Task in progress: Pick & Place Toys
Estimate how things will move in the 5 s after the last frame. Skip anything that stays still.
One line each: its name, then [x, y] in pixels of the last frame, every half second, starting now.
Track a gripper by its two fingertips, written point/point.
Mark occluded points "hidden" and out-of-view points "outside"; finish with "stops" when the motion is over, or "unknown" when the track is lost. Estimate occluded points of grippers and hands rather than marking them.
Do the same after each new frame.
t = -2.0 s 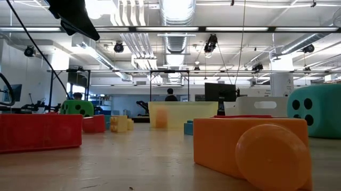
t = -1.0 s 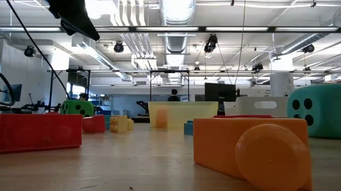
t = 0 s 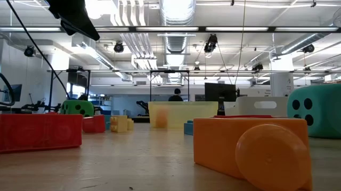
robot's right gripper: outside outside outside outside outside outside/[233, 24] [261, 48]/[231, 67] [251, 46]/[226, 68] [239, 56]/[211, 74] [245, 114]/[214, 116] [255, 132]/[219, 131]

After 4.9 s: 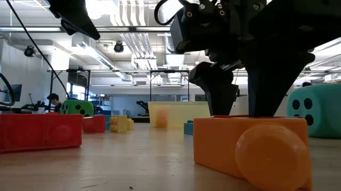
red toy block: [241, 132] [244, 132] [239, 126] [238, 115] [224, 35] [213, 34] [202, 33] [191, 42] [186, 71] [196, 103] [196, 106]
robot's right gripper: [255, 132]/[219, 131] [248, 134]/[229, 133] [241, 133]/[239, 133] [239, 118]/[237, 118] [224, 47]/[223, 47] [215, 42]/[215, 42] [206, 40]/[206, 41] [197, 45]/[197, 45] [186, 76]/[186, 76] [200, 104]/[200, 104] [201, 107]/[201, 107]

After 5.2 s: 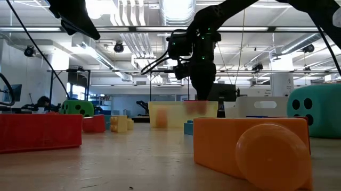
red toy block: [196, 107] [197, 116] [197, 116] [197, 116] [198, 119] stops
robot's right gripper: [201, 107]/[201, 108] [202, 116]/[202, 116] [202, 116]/[202, 116] [202, 116]/[202, 116] [202, 116]/[202, 117] [200, 110]/[200, 111] [197, 85]/[199, 88] [206, 59]/[210, 64] [225, 66]/[225, 71] [230, 78]/[232, 83] [225, 83]/[231, 90]

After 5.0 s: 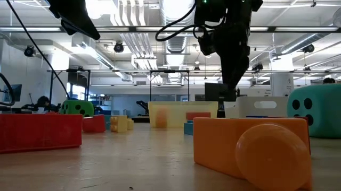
grey rectangular case: hidden hidden hidden [231, 116] [230, 115] [230, 115] [230, 115] [231, 115] [230, 102] [228, 71] [232, 52]
robot's right gripper: [225, 83]/[231, 90] [220, 94]/[229, 98] [228, 116]/[237, 115] [226, 125]/[236, 123] [227, 123]/[237, 122] [229, 123]/[238, 122] [232, 123]/[235, 123] [234, 123]/[235, 123] [236, 120]/[237, 120] [231, 78]/[232, 79] [235, 57]/[236, 57]

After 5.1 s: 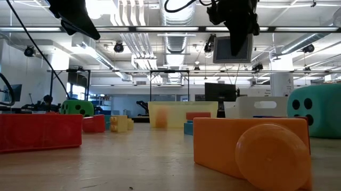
grey rectangular case: [233, 49] [243, 51] [252, 61] [254, 76] [253, 90] [253, 103] [255, 106] [257, 110] [258, 111] stops
robot's right gripper: [235, 55]/[236, 56] [245, 56]/[247, 56] [251, 64]/[254, 64] [255, 87]/[257, 86] [256, 96]/[258, 95] [256, 111]/[258, 110] [258, 116]/[260, 115] [257, 119]/[260, 118] [253, 120]/[263, 118] [253, 121]/[265, 117] [254, 109]/[265, 104]

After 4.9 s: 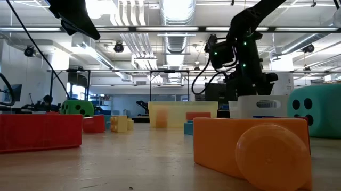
robot's right gripper: [253, 112]/[265, 108] [246, 98]/[257, 95] [250, 96]/[253, 95] [252, 99]/[252, 99] [260, 106]/[261, 106] [261, 107]/[261, 107] [264, 109]/[264, 109] [264, 100]/[264, 100] [265, 98]/[265, 98] [255, 88]/[255, 88] [254, 65]/[254, 65]

